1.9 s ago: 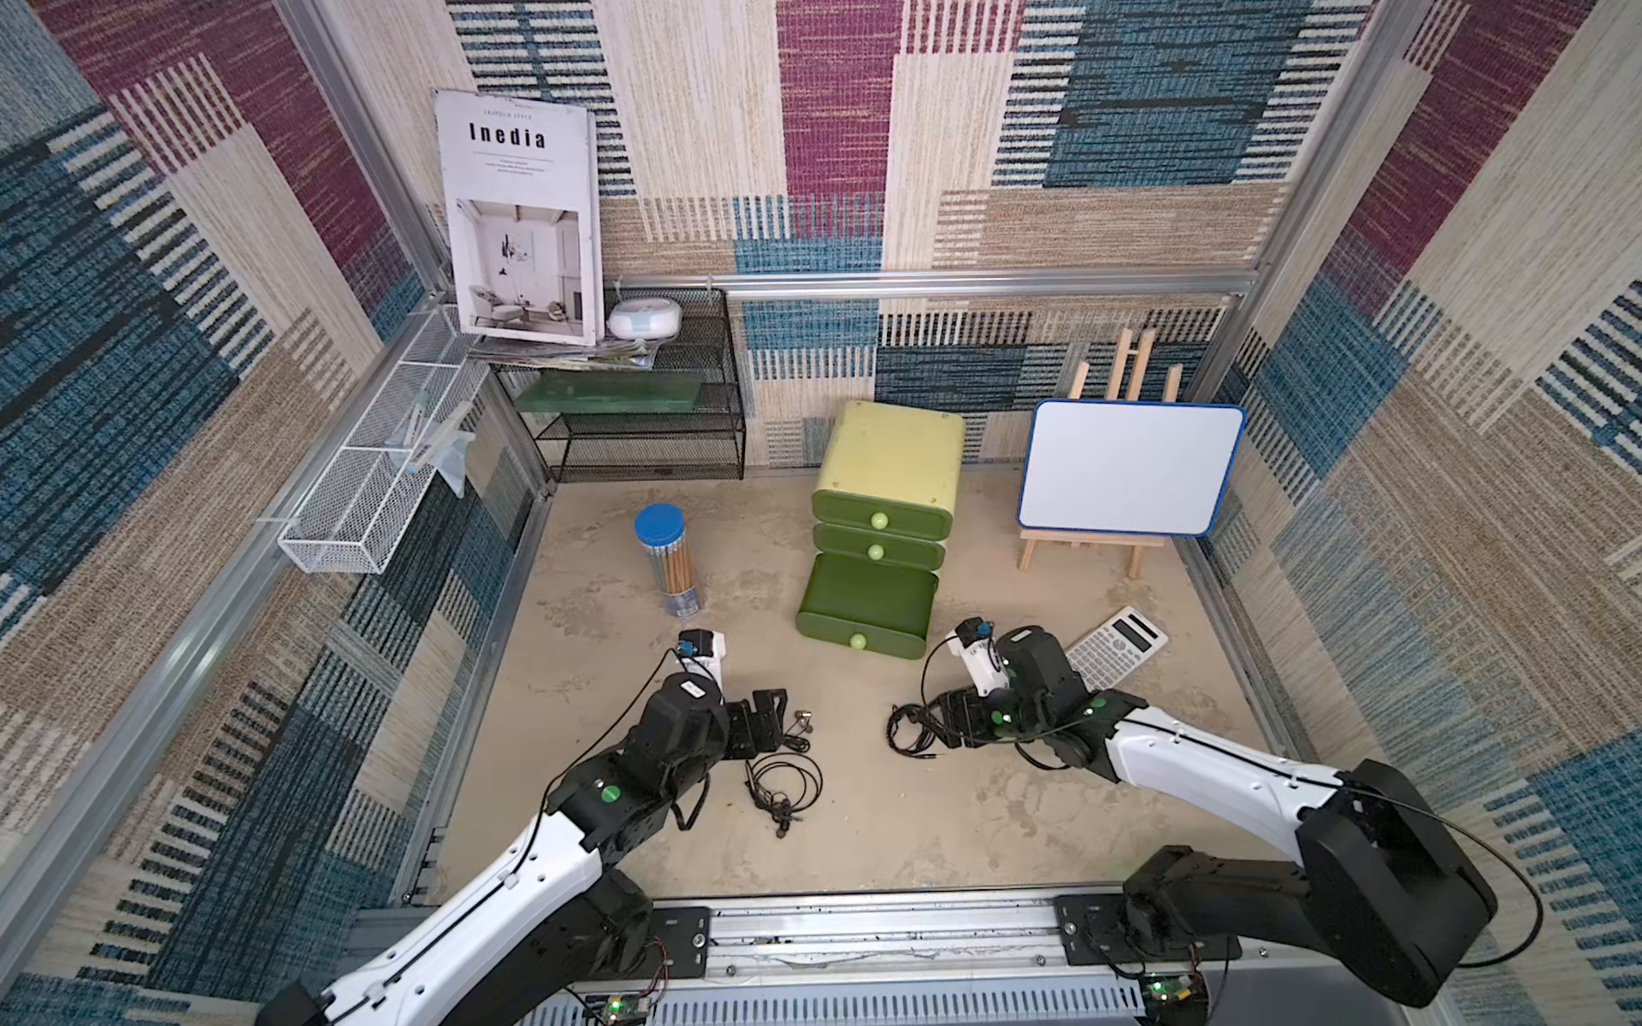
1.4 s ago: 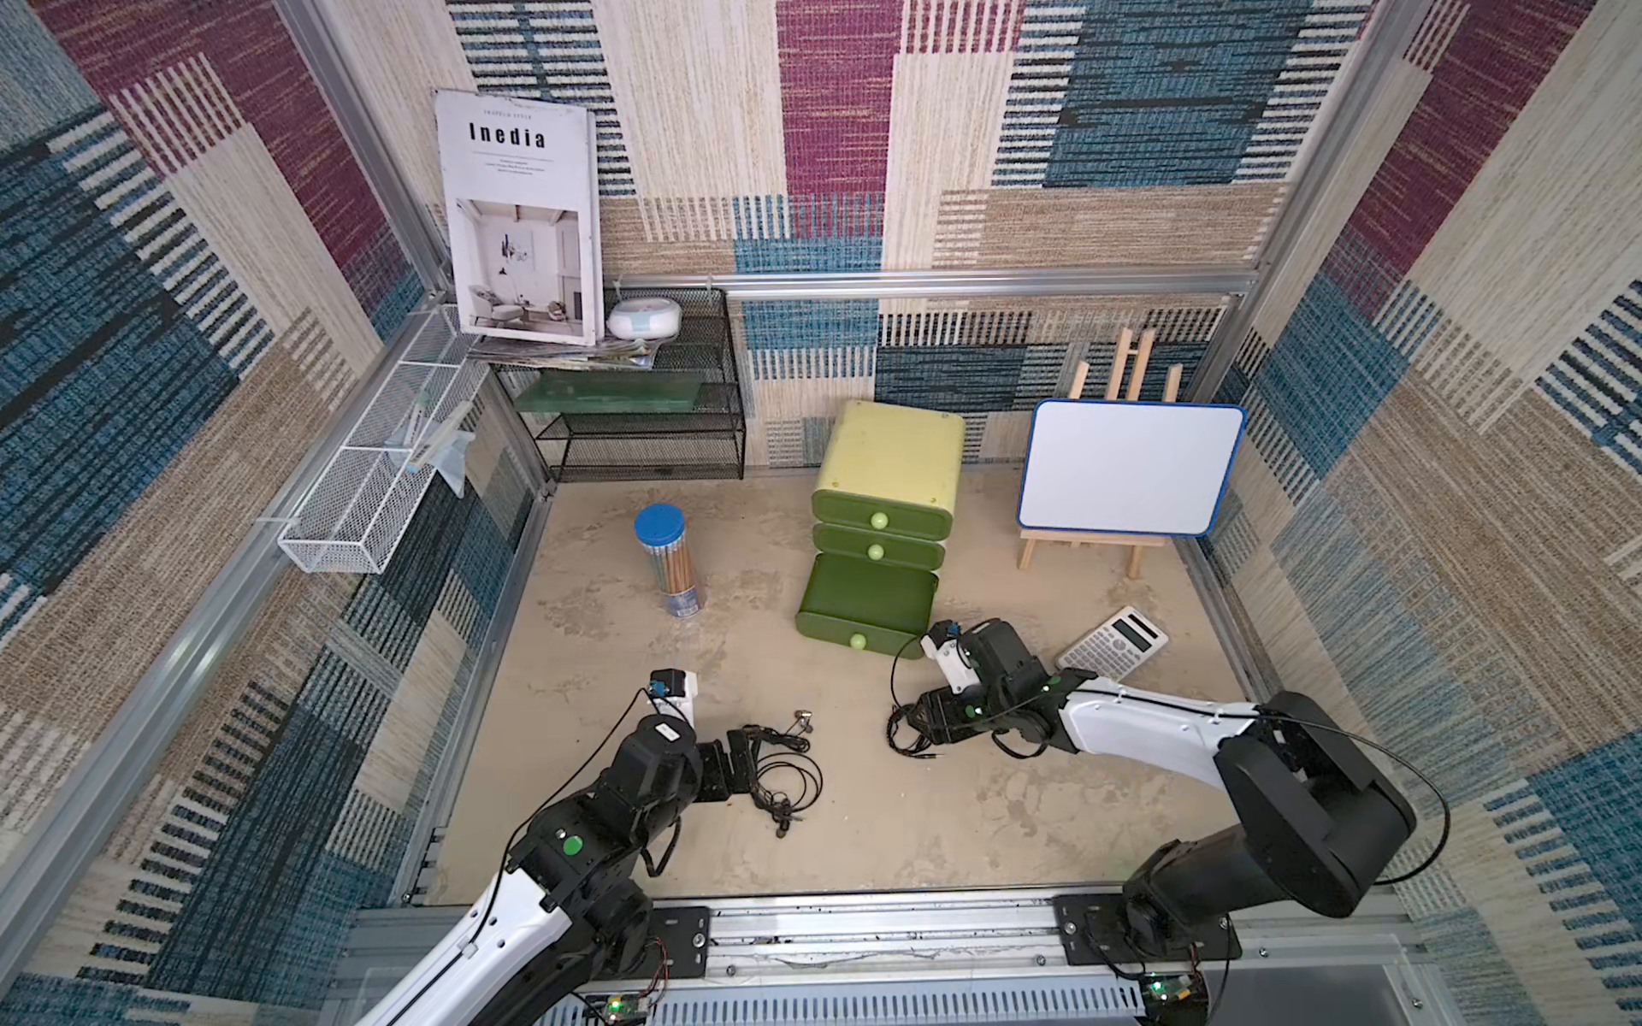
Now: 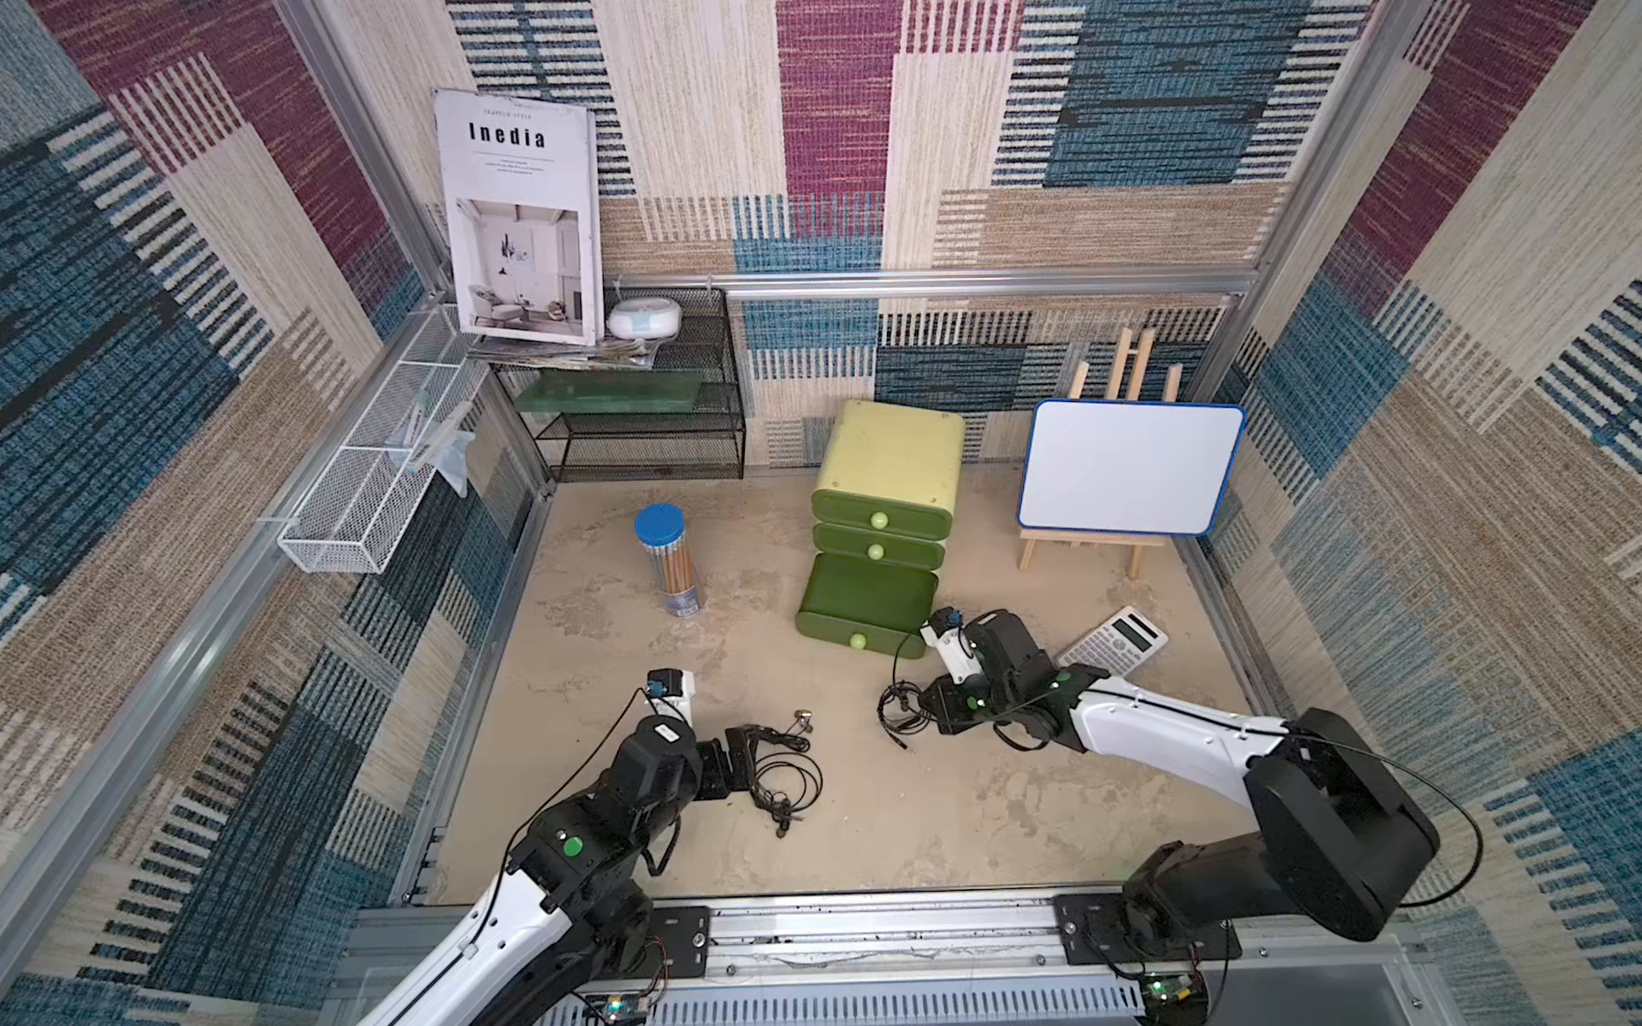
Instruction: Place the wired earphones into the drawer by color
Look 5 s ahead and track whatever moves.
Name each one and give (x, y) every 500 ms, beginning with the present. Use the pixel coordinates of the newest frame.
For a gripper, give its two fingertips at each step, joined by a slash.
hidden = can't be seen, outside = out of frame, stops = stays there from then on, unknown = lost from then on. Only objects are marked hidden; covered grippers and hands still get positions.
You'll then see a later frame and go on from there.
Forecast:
tightly coiled black earphones: (900, 711) (908, 654) (904, 621) (897, 596) (883, 598) (895, 605) stops
robot's left gripper: (691, 738)/(756, 731) (694, 735)/(757, 729) (693, 735)/(756, 730) (693, 736)/(757, 731) (696, 735)/(759, 731) (708, 729)/(773, 730) (723, 732)/(784, 732) (741, 739)/(799, 733) (751, 741)/(808, 729) (764, 728)/(815, 718) (798, 703)/(830, 701)
robot's right gripper: (919, 702)/(922, 701) (928, 645)/(931, 644) (925, 595)/(929, 594) (915, 583)/(919, 582) (903, 590)/(906, 590) (892, 592)/(915, 589) (916, 612)/(947, 607) (953, 627)/(1010, 623) (965, 626)/(1029, 620) stops

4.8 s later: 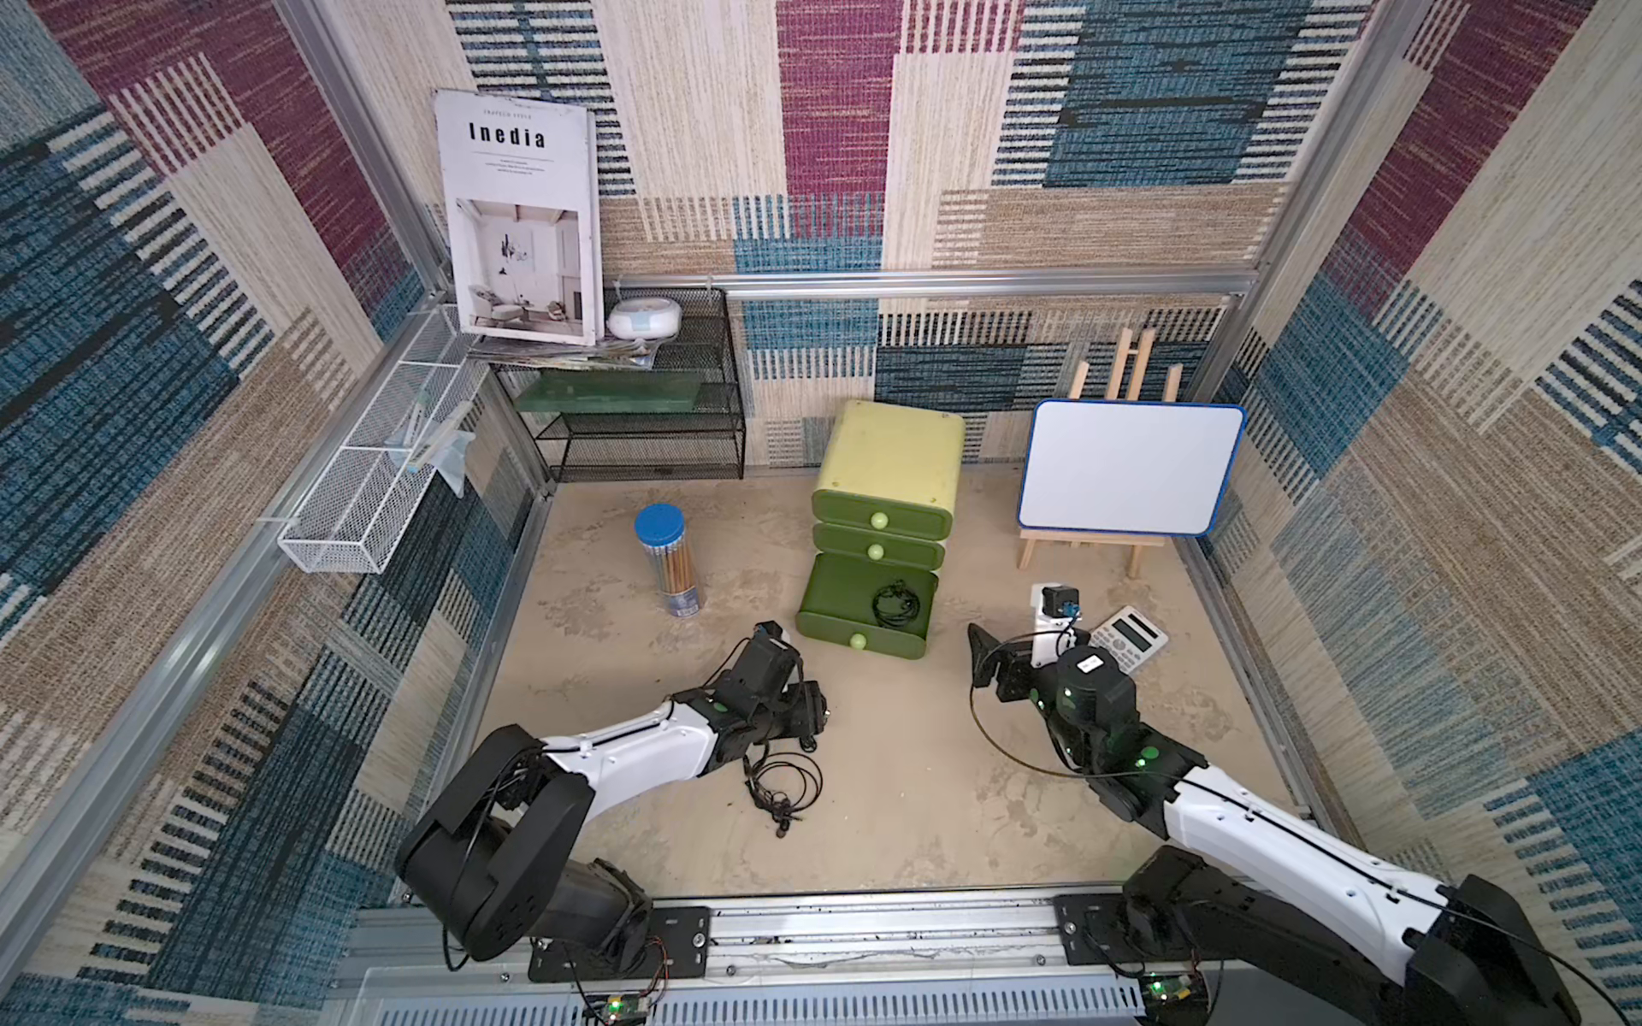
small bundled black earphones: (798, 734) (814, 734) (816, 734) (818, 735) (821, 717) (833, 660) (842, 610) stops
robot's left gripper: (786, 710)/(825, 705) (801, 710)/(828, 709) (798, 719)/(817, 720) (812, 717)/(814, 717) (816, 691)/(819, 691) (835, 613)/(838, 613) (844, 570)/(847, 570) (849, 565)/(852, 565) (850, 574)/(853, 574) (807, 581)/(857, 580) (729, 683)/(796, 676)
robot's right gripper: (972, 627)/(1037, 620) (972, 628)/(1038, 621) (972, 628)/(1038, 622) (973, 629)/(1038, 622) (974, 628)/(1039, 622) (977, 629)/(1043, 622) (984, 634)/(1051, 622) (982, 636)/(1048, 621) (978, 636)/(1044, 620) (971, 640)/(1036, 622) (939, 661)/(996, 639)

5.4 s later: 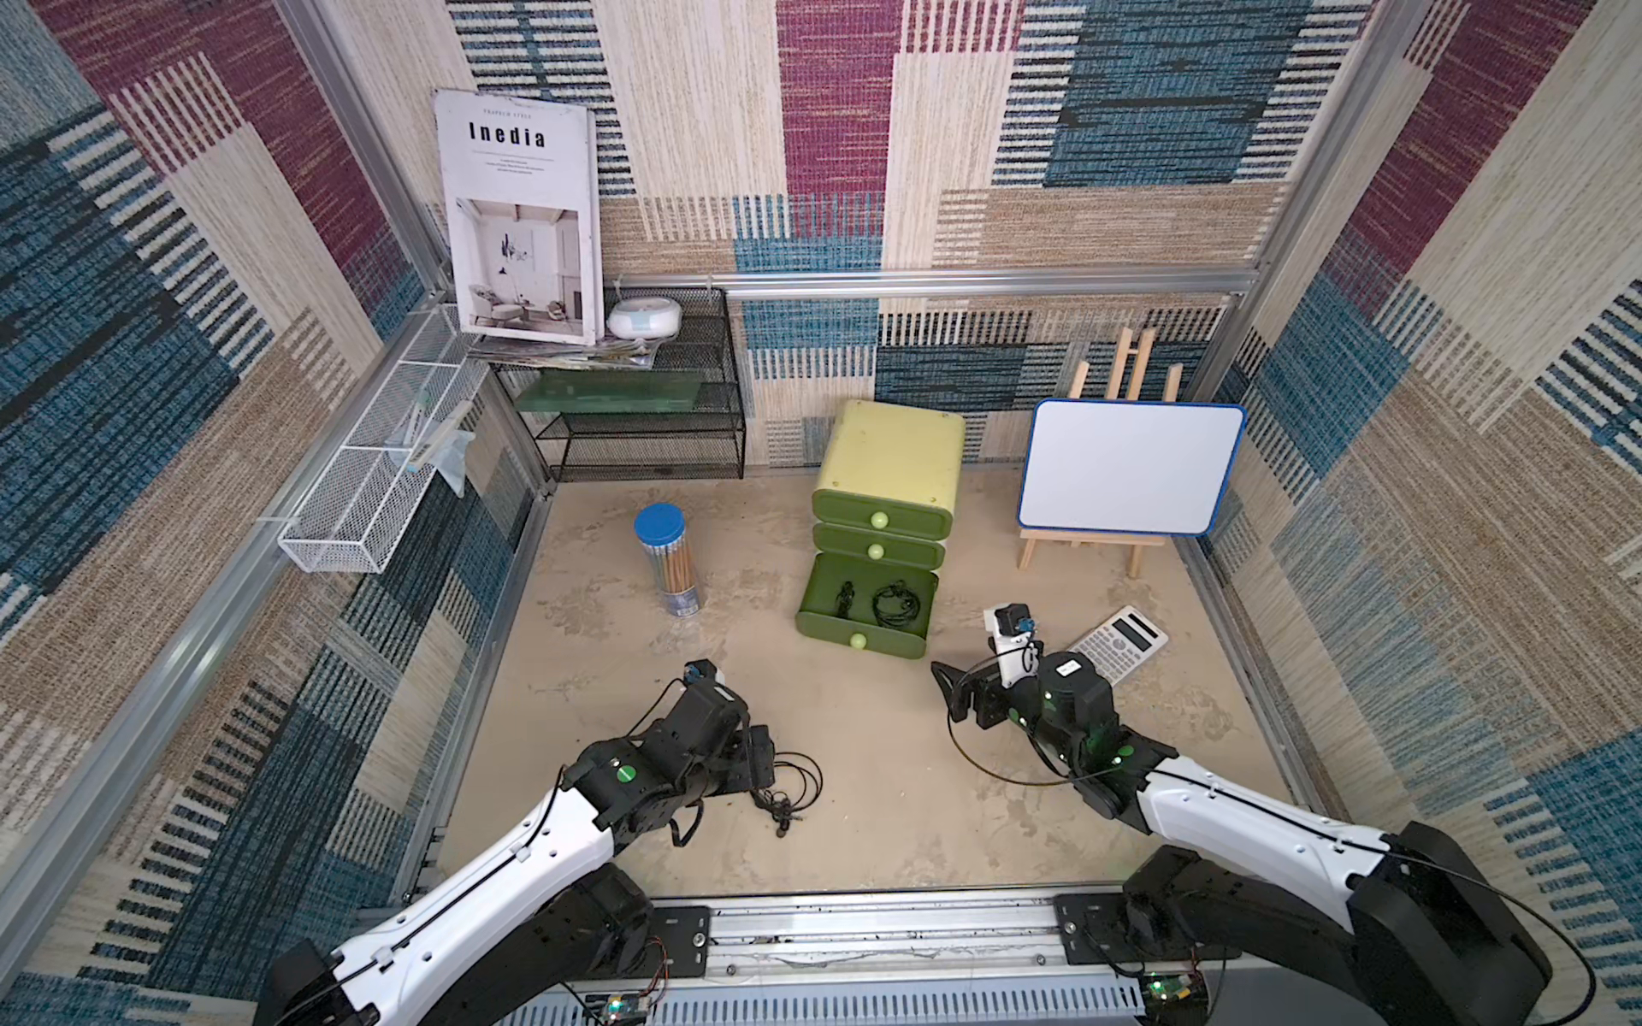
loosely coiled black earphones: (783, 787) (783, 787) (783, 787) (787, 789) (795, 793) (796, 784) (793, 749) (809, 690) (838, 618) (849, 593) (853, 584)
robot's left gripper: (708, 760)/(771, 750) (719, 786)/(772, 778) (742, 786)/(784, 782) (745, 789)/(773, 787) (756, 786)/(766, 785) (761, 769)/(768, 769) (758, 732)/(764, 732) (771, 671)/(778, 671) (814, 593)/(821, 593) (827, 559)/(833, 560) (833, 557)/(839, 557)
robot's right gripper: (933, 665)/(989, 642) (939, 663)/(995, 642) (942, 662)/(1000, 641) (944, 662)/(1002, 640) (945, 662)/(1002, 641) (946, 660)/(1004, 640) (950, 660)/(1008, 639) (955, 658)/(1014, 639) (964, 655)/(1024, 637) stops

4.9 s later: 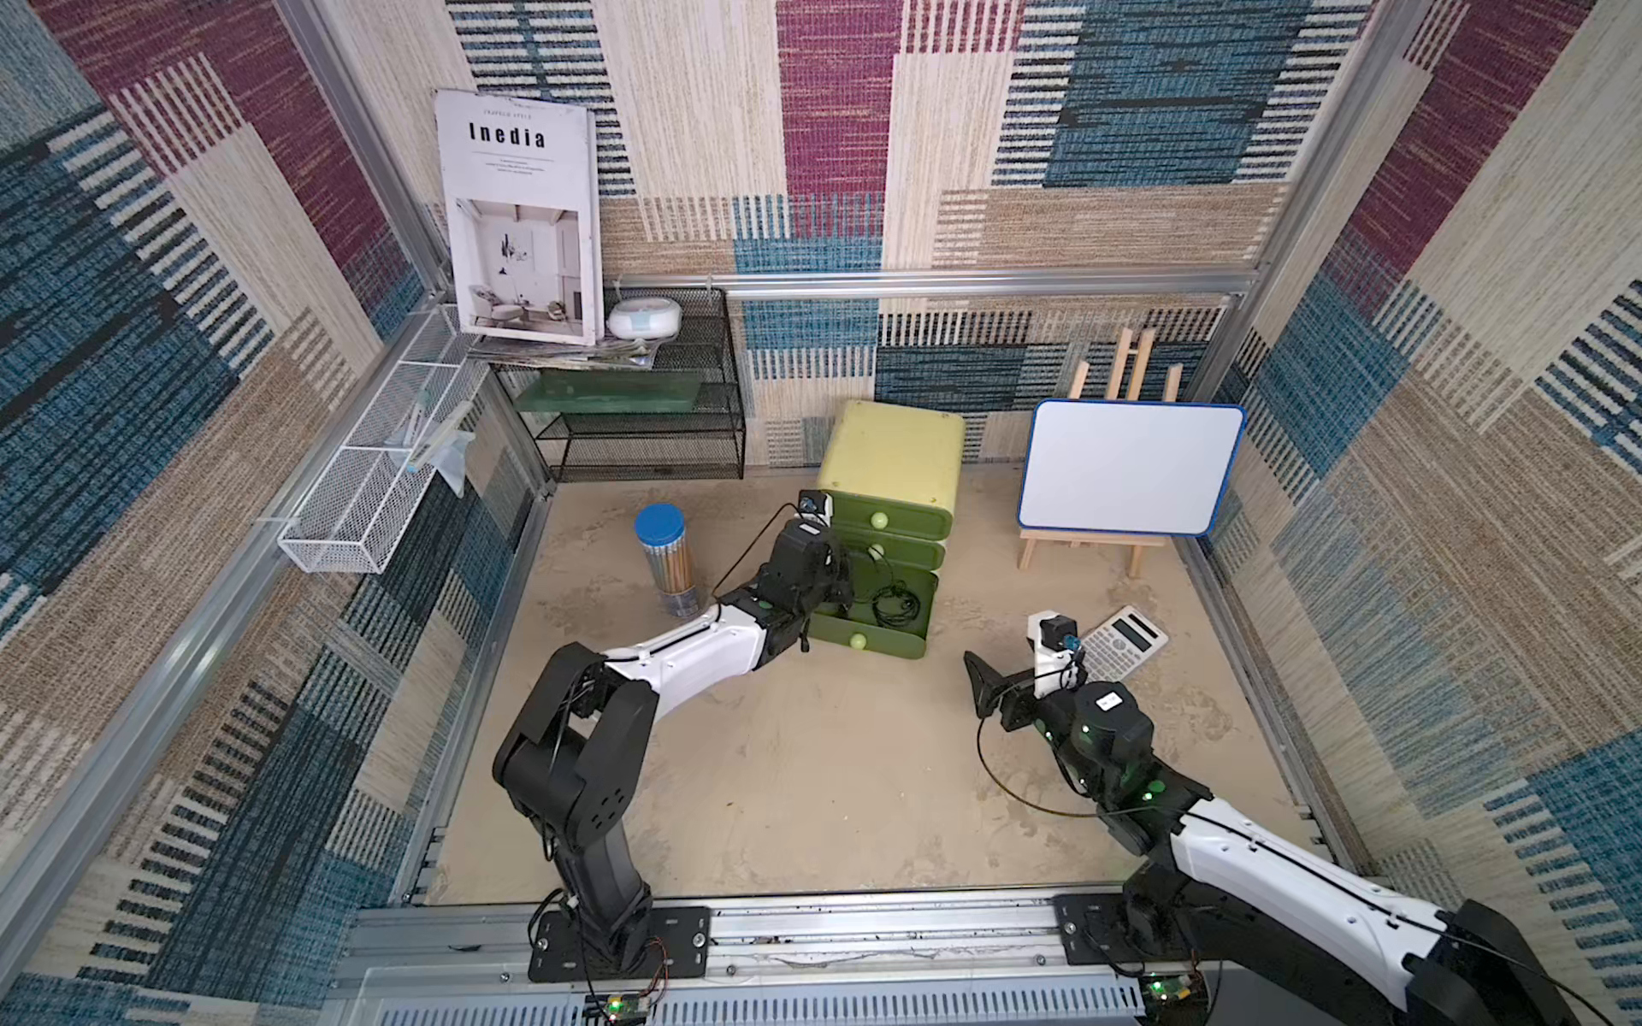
green drawer with round knob: (867, 605) (867, 605) (867, 605) (867, 605) (867, 605) (867, 605) (867, 605) (867, 605) (869, 597) (873, 583) (876, 569)
robot's left gripper: (833, 553)/(839, 554) (836, 578)/(842, 578) (825, 572)/(858, 574) (795, 603)/(845, 603) (806, 654)/(854, 656) (809, 656)/(867, 657) (832, 648)/(872, 648) (848, 641)/(867, 641) (852, 626)/(869, 625) (859, 609)/(873, 608) (861, 591)/(873, 590)
robot's right gripper: (968, 654)/(1028, 637) (968, 654)/(1028, 637) (968, 654)/(1029, 637) (974, 639)/(1036, 629) (974, 604)/(1030, 603) (978, 617)/(1028, 619) (993, 614)/(1045, 617) stops

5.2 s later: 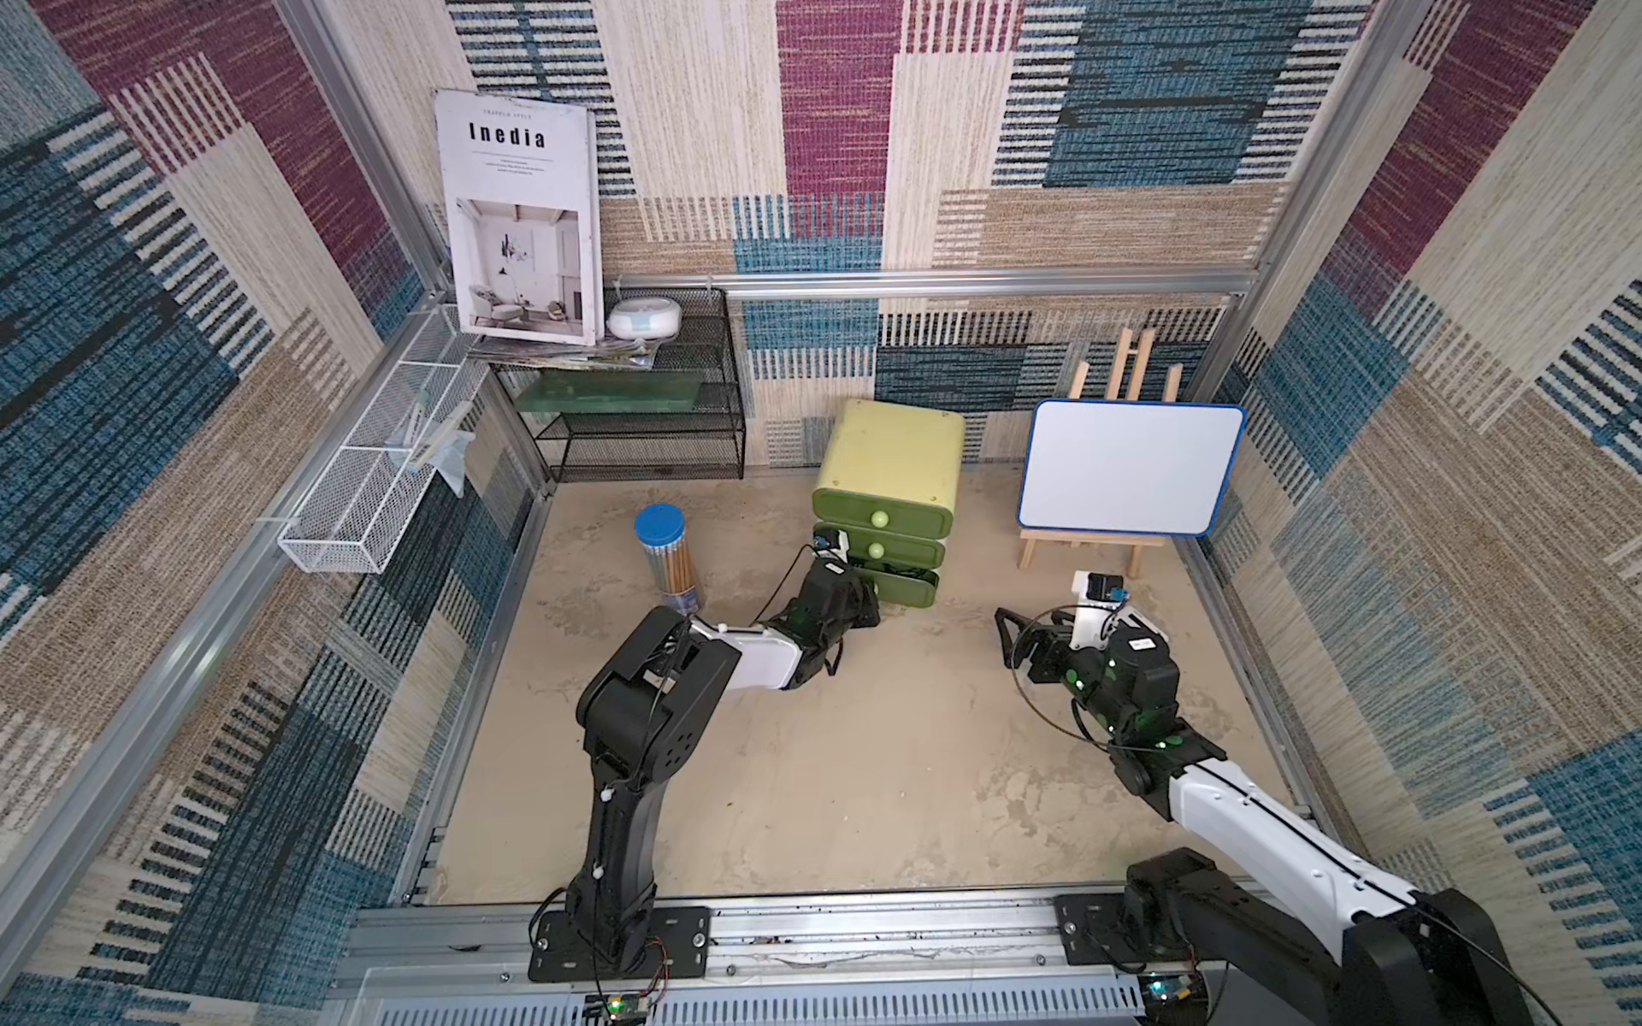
robot's left gripper: (862, 585)/(872, 584) (864, 575)/(874, 574) (865, 570)/(874, 568) (848, 576)/(865, 572) (791, 601)/(838, 598) (684, 644)/(755, 642) (632, 668)/(707, 670) (599, 668)/(666, 659) (627, 620)/(687, 617) stops
robot's right gripper: (999, 611)/(1053, 614) (999, 611)/(1053, 614) (999, 612)/(1053, 614) (999, 612)/(1053, 614) (1003, 613)/(1058, 614) (1009, 626)/(1068, 617) (1030, 621)/(1096, 616) (1049, 612)/(1120, 613) (1062, 601)/(1134, 604) (1078, 602)/(1150, 607) (1058, 613)/(1124, 613)

